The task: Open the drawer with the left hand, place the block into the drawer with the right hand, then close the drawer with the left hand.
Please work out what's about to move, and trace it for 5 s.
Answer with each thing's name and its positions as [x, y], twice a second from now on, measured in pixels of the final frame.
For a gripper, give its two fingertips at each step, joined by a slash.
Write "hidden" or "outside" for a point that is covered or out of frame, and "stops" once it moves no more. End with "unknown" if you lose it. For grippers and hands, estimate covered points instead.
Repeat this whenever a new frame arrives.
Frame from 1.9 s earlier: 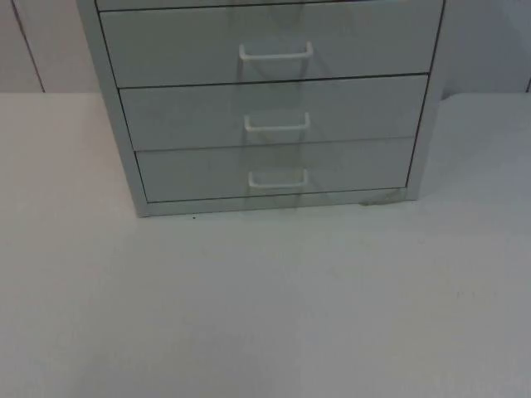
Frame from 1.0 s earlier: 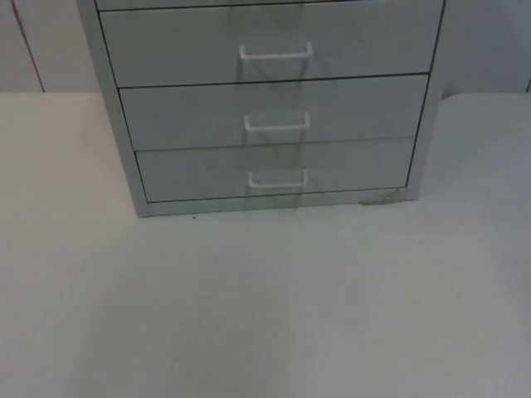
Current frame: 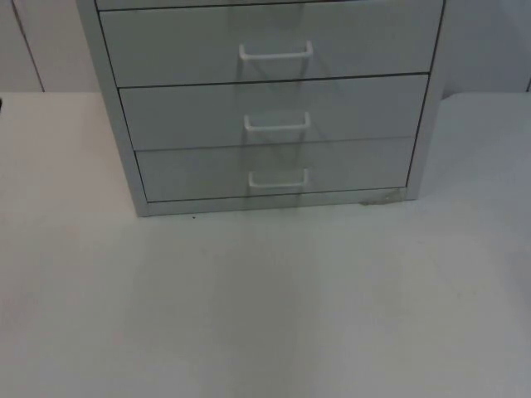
grey drawer with white handle: [276, 170] [276, 170] [276, 170] [276, 170] [276, 170] [276, 170] [276, 170] [276, 170] [278, 175] [279, 181] [284, 197]
robot's left gripper: outside [159, 124]/[219, 176] [231, 198]/[256, 273] [272, 215]/[282, 269] [282, 206]/[287, 257] [273, 199]/[280, 248] [284, 187]/[292, 236] [273, 182]/[282, 228] [273, 194]/[281, 224] [280, 216]/[281, 220] [301, 296]/[302, 301]

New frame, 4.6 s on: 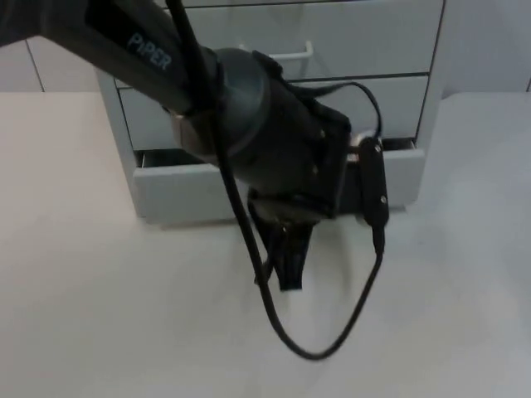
grey drawer with white handle: [280, 182] [286, 201] [292, 220] [295, 231] stops
robot's left gripper: [281, 226]/[282, 231] [309, 315]/[309, 320] [312, 329]/[312, 336] [373, 315]/outside [376, 282]/[401, 372] [340, 228]/[388, 294] [202, 182]/[261, 203] outside/[71, 198] outside outside outside

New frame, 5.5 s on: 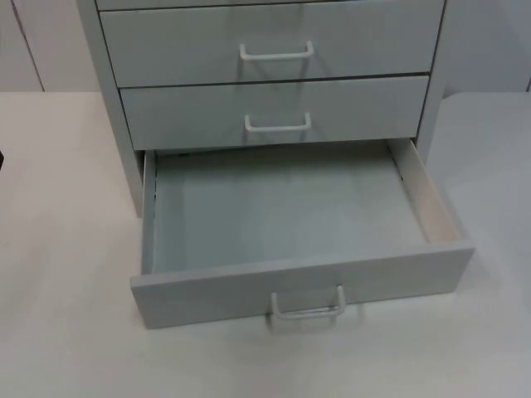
robot's right gripper: outside outside outside outside outside outside outside outside outside [388, 194]/[435, 181] [306, 221]/[346, 210]

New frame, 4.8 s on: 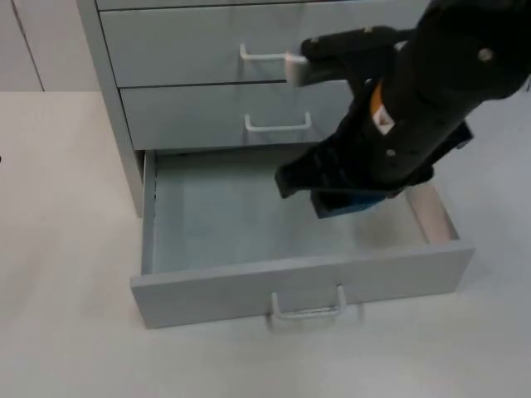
blue block: [348, 189] [327, 219] [318, 231] stops
robot's left gripper: outside outside outside outside outside outside outside outside outside outside [85, 187]/[85, 187]
robot's right gripper: [322, 203]/[364, 192] [298, 246]/[337, 236] [297, 252]/[339, 241] [325, 182]/[382, 171] [356, 155]/[418, 141] [406, 211]/[470, 193] outside outside outside outside outside

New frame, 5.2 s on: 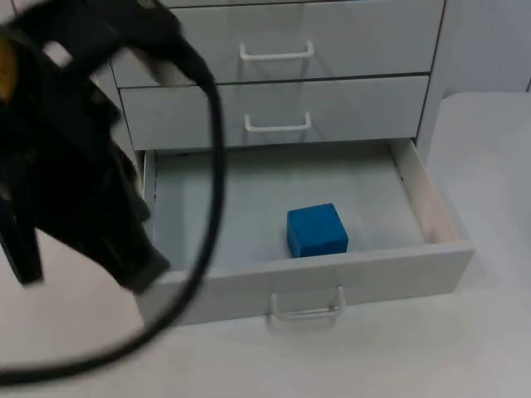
grey drawer with white handle: [295, 231] [295, 231] [295, 231] [295, 231] [295, 231] [295, 231] [295, 231] [295, 230] [289, 208] [285, 195] [285, 195]
blue block: [317, 231] [317, 231] [317, 231] [317, 231] [317, 231] [317, 231] [317, 231] [317, 230] [313, 193] [310, 172] [310, 172]
robot's left gripper: [129, 219]/[129, 219] [231, 285]/[231, 285] [272, 300]/[272, 301] [299, 317]/[299, 317] [295, 294]/[295, 294] [313, 283]/[313, 283] [312, 293]/[312, 293] [312, 286]/[313, 286] [315, 280]/[315, 280] [234, 177]/[234, 177] [249, 190]/[249, 190]

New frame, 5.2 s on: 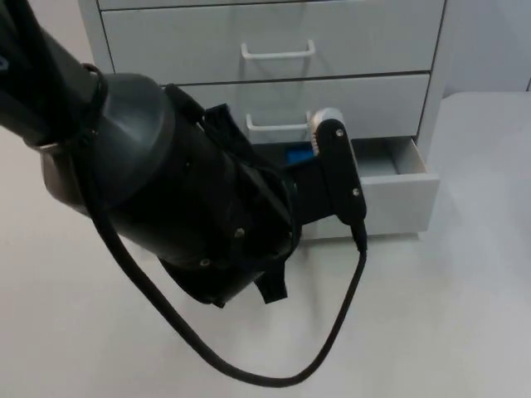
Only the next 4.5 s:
grey drawer with white handle: [285, 195] [280, 182] [278, 172] stops
robot's left gripper: [255, 201]/[255, 201] [238, 192]/[238, 192] [233, 178]/[233, 178] [234, 199]/[234, 199] [264, 208]/[264, 208] [215, 63]/[215, 63] outside outside outside outside

